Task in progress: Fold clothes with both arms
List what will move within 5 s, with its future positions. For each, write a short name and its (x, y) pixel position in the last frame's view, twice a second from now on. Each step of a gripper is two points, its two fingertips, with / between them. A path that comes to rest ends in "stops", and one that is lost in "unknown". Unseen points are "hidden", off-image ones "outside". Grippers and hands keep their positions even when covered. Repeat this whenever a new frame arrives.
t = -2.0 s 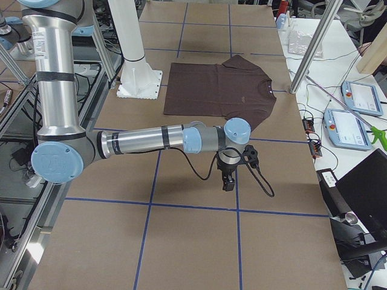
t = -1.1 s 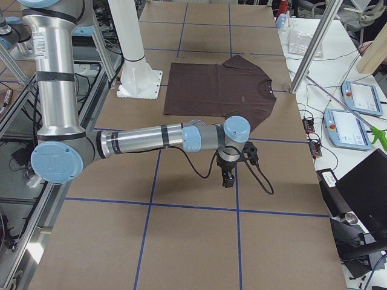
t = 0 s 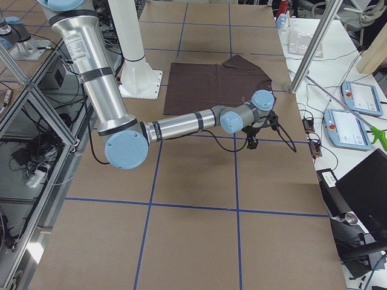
robot's left gripper: outside outside outside outside outside outside outside outside outside outside/(226, 3) (231, 29)/(231, 33)
robot's right gripper: (244, 132)/(249, 147) (249, 120)/(253, 134) (251, 121)/(250, 133) (248, 125)/(246, 137) (248, 127)/(246, 137) (247, 131)/(247, 134) (250, 122)/(250, 122) (249, 104)/(249, 104) (248, 100)/(248, 101) (250, 89)/(248, 99) (248, 90)/(246, 103)

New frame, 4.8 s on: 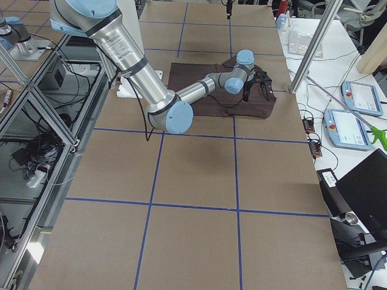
robot's left gripper: (229, 17)/(228, 20) (236, 38)/(237, 44) (238, 48)/(239, 53) (236, 53)/(237, 57) (236, 54)/(237, 58) (236, 55)/(237, 58) (238, 57)/(238, 58) (243, 60)/(243, 60) (243, 65)/(243, 65) (242, 63)/(243, 65) (227, 50)/(228, 53)
robot's right gripper: (249, 88)/(246, 101) (247, 90)/(244, 103) (246, 91)/(244, 105) (246, 91)/(244, 105) (247, 92)/(244, 106) (247, 92)/(244, 106) (247, 92)/(245, 106) (248, 92)/(245, 106) (247, 93)/(244, 107) (247, 93)/(244, 106) (234, 90)/(230, 103)

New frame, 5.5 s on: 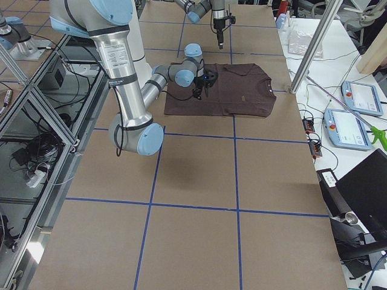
robot's left gripper: (219, 46)/(220, 49) (218, 46)/(219, 49) (218, 46)/(220, 48) (217, 45)/(220, 48) (215, 48)/(217, 51) (202, 53)/(204, 56) (183, 57)/(186, 61) (174, 59)/(177, 64) stops
robot's right gripper: (200, 90)/(193, 101) (178, 100)/(170, 109) (171, 107)/(163, 115) (169, 109)/(163, 115) (166, 113)/(166, 113) (165, 108)/(165, 109) (163, 106)/(163, 106) stops

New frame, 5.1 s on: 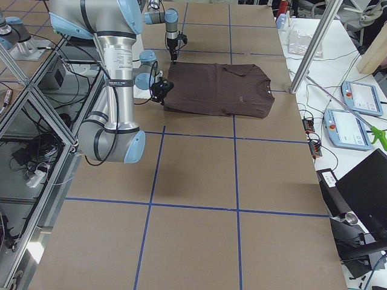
dark brown T-shirt: (218, 89) (217, 89) (215, 89) (215, 89) (217, 89) (227, 90) (233, 90) (235, 90) (237, 89) stops
robot's left gripper: (172, 61)/(174, 65) (173, 63)/(173, 64) (172, 62)/(172, 62) (167, 55)/(167, 55) (179, 51)/(179, 51) (212, 51)/(212, 51) (236, 49)/(236, 49) (247, 53)/(247, 53) (251, 57)/(251, 57) (253, 56)/(255, 57) (252, 52)/(255, 53)
robot's right gripper: (163, 105)/(162, 105) (163, 105)/(162, 105) (162, 104)/(161, 104) (157, 103)/(156, 103) (172, 94)/(172, 95) (206, 93)/(206, 94) (235, 100)/(235, 100) (248, 103)/(248, 103) (253, 105)/(253, 106) (258, 101)/(255, 106) (247, 93)/(242, 101)

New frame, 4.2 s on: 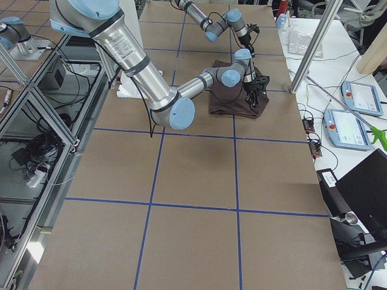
dark brown T-shirt: (238, 89) (238, 89) (238, 89) (238, 89) (238, 89) (238, 89) (238, 89) (238, 89) (221, 93) (196, 100) (175, 105)
robot's left gripper: (252, 57)/(253, 57) (253, 54)/(256, 56) (250, 51)/(252, 52) (242, 46)/(244, 46) (239, 45)/(241, 45) (239, 45)/(240, 45) (239, 45)/(240, 45) (239, 45)/(240, 45) (238, 44)/(239, 44) (230, 43)/(232, 41) (224, 45)/(226, 44)
robot's right gripper: (256, 106)/(255, 107) (256, 94)/(252, 101) (237, 96)/(231, 104) (220, 98)/(213, 106) (216, 102)/(209, 110) (217, 106)/(210, 113) (216, 108)/(211, 113) (213, 108)/(213, 108) (193, 101)/(192, 101) (151, 100)/(151, 100) (132, 101)/(129, 104)

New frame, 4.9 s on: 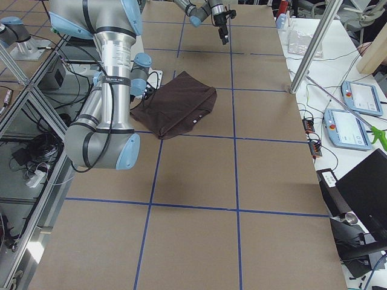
dark brown T-shirt: (175, 105) (175, 105) (175, 105) (175, 105) (175, 105) (176, 105) (181, 102) (195, 95) (213, 93) stops
robot's left gripper: (225, 45)/(227, 43) (213, 52)/(216, 51) (193, 62)/(198, 64) (187, 68)/(191, 71) (184, 71)/(188, 75) (185, 74)/(187, 76) (191, 71)/(191, 71) (220, 65)/(220, 66) (248, 70)/(249, 70) (243, 60)/(245, 61) (236, 55)/(238, 56)
robot's right gripper: (131, 102)/(130, 103) (159, 91)/(150, 100) (193, 79)/(182, 90) (199, 81)/(188, 92) (200, 80)/(190, 91) (200, 80)/(190, 91) (201, 79)/(191, 90) (204, 77)/(194, 88) (206, 73)/(197, 84) (202, 77)/(194, 88) (190, 86)/(186, 97)

